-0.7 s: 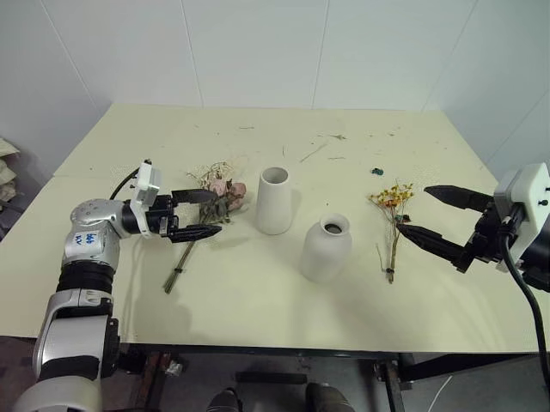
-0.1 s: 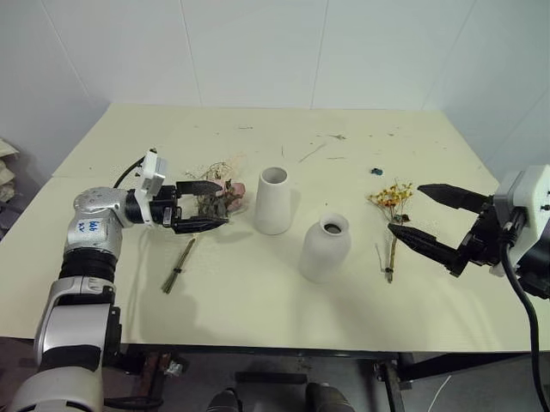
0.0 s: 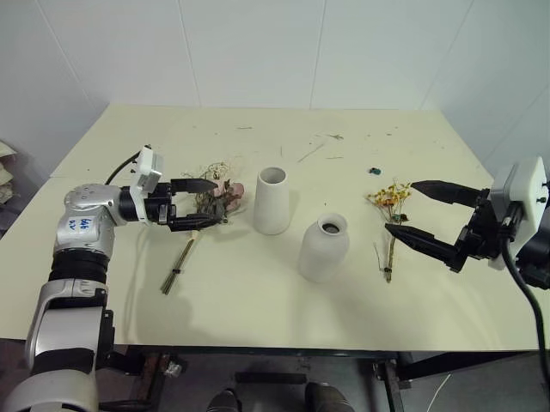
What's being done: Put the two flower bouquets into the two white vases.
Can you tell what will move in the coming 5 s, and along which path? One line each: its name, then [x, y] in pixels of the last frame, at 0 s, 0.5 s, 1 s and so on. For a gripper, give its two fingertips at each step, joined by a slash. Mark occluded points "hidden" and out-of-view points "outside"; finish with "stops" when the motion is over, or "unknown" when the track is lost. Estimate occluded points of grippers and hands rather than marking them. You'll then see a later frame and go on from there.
pink rose bouquet: [211, 215] [211, 215] [211, 215] [211, 215] [212, 215] [217, 141] [222, 68] [232, 31] [255, 50] [278, 70] [297, 94]
left gripper: [218, 185]/[223, 219] [205, 201]/[219, 226] [191, 217]/[215, 233] [192, 227]/[213, 238] [197, 235]/[206, 239] [216, 169]/[225, 172] [236, 103]/[243, 105] [254, 73]/[260, 75] [272, 101]/[277, 104] [289, 129]/[294, 133] [293, 141]/[306, 153]
right gripper: [411, 185]/[384, 225] [401, 183]/[382, 224] [392, 181]/[379, 224] [394, 180]/[379, 222] [397, 178]/[380, 220] [409, 180]/[386, 221] [421, 182]/[392, 222] [432, 185]/[398, 225] stops

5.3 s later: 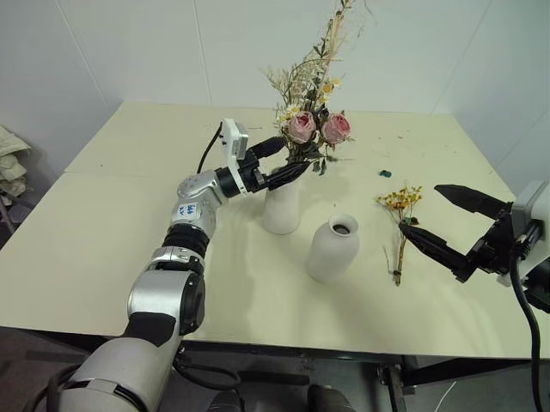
pink rose bouquet: [308, 114] [310, 114] [304, 113] [302, 112] [302, 112] [302, 112] [302, 112] [302, 112] [302, 112] [302, 112] [298, 108]
yellow sunflower bouquet: [400, 222] [400, 222] [395, 221] [392, 220] [392, 220] [395, 209] [419, 112] [364, 73] [327, 118] [314, 142] [308, 164]
left gripper: [286, 140]/[310, 162] [253, 133]/[266, 166] [226, 172]/[229, 210] [206, 201]/[202, 243] [202, 206]/[195, 250] [209, 198]/[203, 241] [226, 187]/[221, 226] [232, 187]/[228, 225] [234, 192]/[229, 231] stops
right gripper: [433, 187]/[398, 225] [443, 214]/[407, 242] [424, 221]/[393, 238] [408, 227]/[382, 236] [401, 237]/[378, 245] [406, 231]/[398, 234] [423, 163]/[417, 166] [362, 148]/[355, 154] [332, 174]/[327, 179] [324, 194]/[319, 197] [339, 192]/[320, 211]

